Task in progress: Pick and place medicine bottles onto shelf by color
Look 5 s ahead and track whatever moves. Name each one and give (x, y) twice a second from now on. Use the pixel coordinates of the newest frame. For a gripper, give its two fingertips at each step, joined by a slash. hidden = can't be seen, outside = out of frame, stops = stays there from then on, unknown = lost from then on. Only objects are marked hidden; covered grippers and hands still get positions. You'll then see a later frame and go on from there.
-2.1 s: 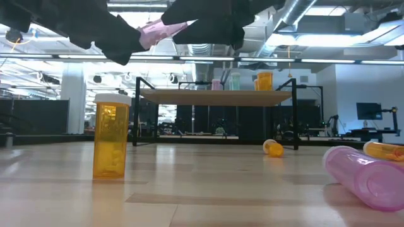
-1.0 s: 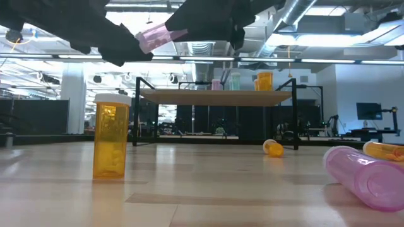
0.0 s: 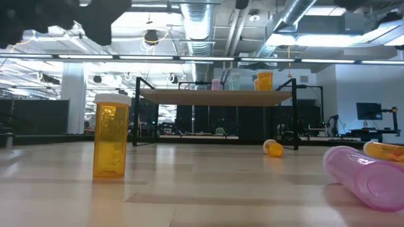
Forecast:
robot's left gripper: (130, 1)/outside outside outside outside outside outside outside outside outside stops

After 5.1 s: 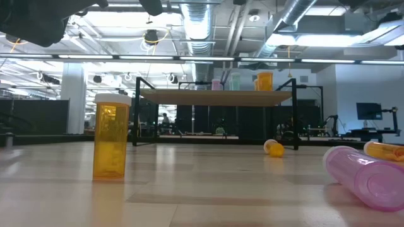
robot's left gripper: outside outside outside outside (195, 53)/(194, 49) (192, 65)/(191, 61) (192, 64)/(191, 60) (194, 53)/(192, 48) (194, 54)/(192, 49) (194, 59)/(190, 49) (163, 65)/(161, 60)
robot's right gripper: outside outside outside outside outside/(220, 3) (188, 31)/(194, 43) (188, 36)/(193, 47) (188, 36)/(193, 47) (190, 38)/(193, 46) (190, 40)/(193, 47) (196, 46)/(199, 51)

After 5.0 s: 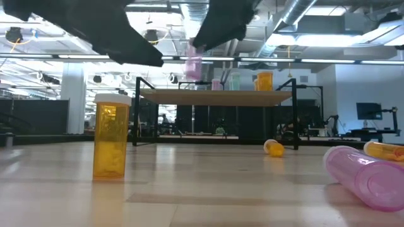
pink medicine bottle: (195, 59) (206, 49) (218, 72) (219, 77) (216, 77) (216, 82) (217, 81) (220, 79) (218, 80) (215, 83) (217, 83)
robot's left gripper: (163, 65)/(161, 60) (146, 57)/(144, 49) (146, 55)/(143, 46) stops
robot's right gripper: (196, 46)/(199, 51) (206, 41)/(210, 44) (217, 63)/(221, 65) (218, 70)/(222, 72) (214, 69)/(218, 72) (213, 77)/(217, 79) (213, 70)/(217, 72) (218, 71)/(222, 73) (217, 73)/(221, 75) (213, 81)/(218, 82) (215, 83)/(220, 84)

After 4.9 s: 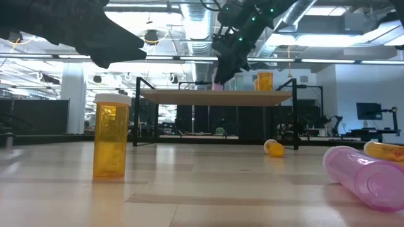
robot's right gripper: (215, 82)/(219, 84) (214, 82)/(220, 84) (215, 65)/(222, 69) (233, 59)/(239, 62) (243, 46)/(249, 51) (238, 61)/(244, 66) (237, 67)/(243, 70) (237, 70)/(243, 73) (235, 80)/(242, 82) stops

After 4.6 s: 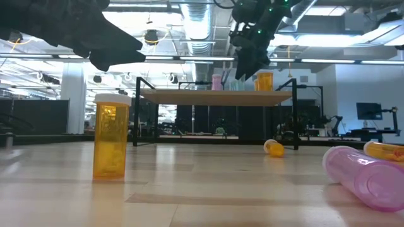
green medicine bottle: (241, 83) (238, 80) (235, 77) (235, 79) (236, 79) (235, 78) (235, 78) (235, 80) (236, 83) stops
robot's right gripper: (236, 79)/(242, 81) (237, 79)/(241, 81) (231, 71)/(235, 73) (231, 73)/(235, 75) (232, 74)/(236, 76) (232, 74)/(237, 76) (232, 73)/(236, 76) (230, 72)/(234, 74) (232, 79)/(236, 81) stops

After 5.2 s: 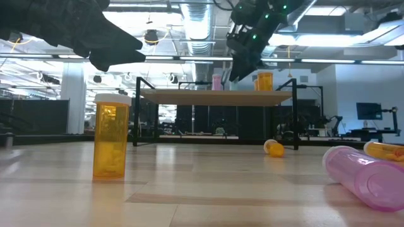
robot's left gripper: (145, 57)/(141, 47) (145, 58)/(141, 48) (145, 58)/(141, 48) (145, 58)/(141, 48) (145, 58)/(141, 48) (145, 58)/(141, 48) (145, 58)/(141, 48) (145, 58)/(141, 48) (145, 58)/(141, 48) (146, 53)/(142, 41) (146, 49)/(141, 34)
robot's right gripper: (230, 81)/(234, 83) (231, 90)/(235, 91) (227, 80)/(231, 81) (231, 82)/(236, 84) (232, 83)/(236, 84) (227, 81)/(231, 83) (226, 83)/(230, 85) (225, 81)/(231, 83) (235, 46)/(241, 51) outside/(268, 14) (307, 51)/(305, 60)

